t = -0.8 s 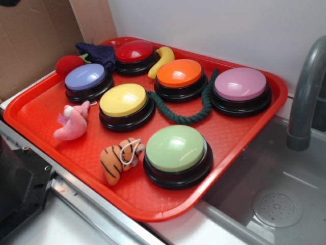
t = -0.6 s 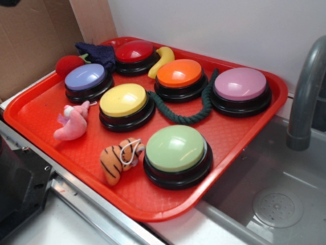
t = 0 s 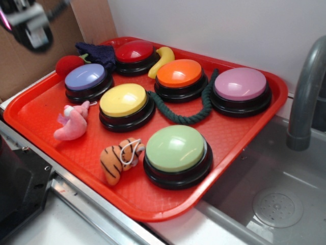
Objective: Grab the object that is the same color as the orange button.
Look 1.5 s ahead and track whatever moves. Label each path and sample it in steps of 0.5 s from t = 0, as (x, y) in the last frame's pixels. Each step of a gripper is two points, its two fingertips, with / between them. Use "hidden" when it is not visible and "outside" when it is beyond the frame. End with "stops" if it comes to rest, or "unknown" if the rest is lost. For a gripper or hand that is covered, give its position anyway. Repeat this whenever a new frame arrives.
robot's right gripper: (29, 35)/(49, 47) (83, 103)/(95, 126) (112, 144)/(127, 169) (120, 155)/(133, 176)

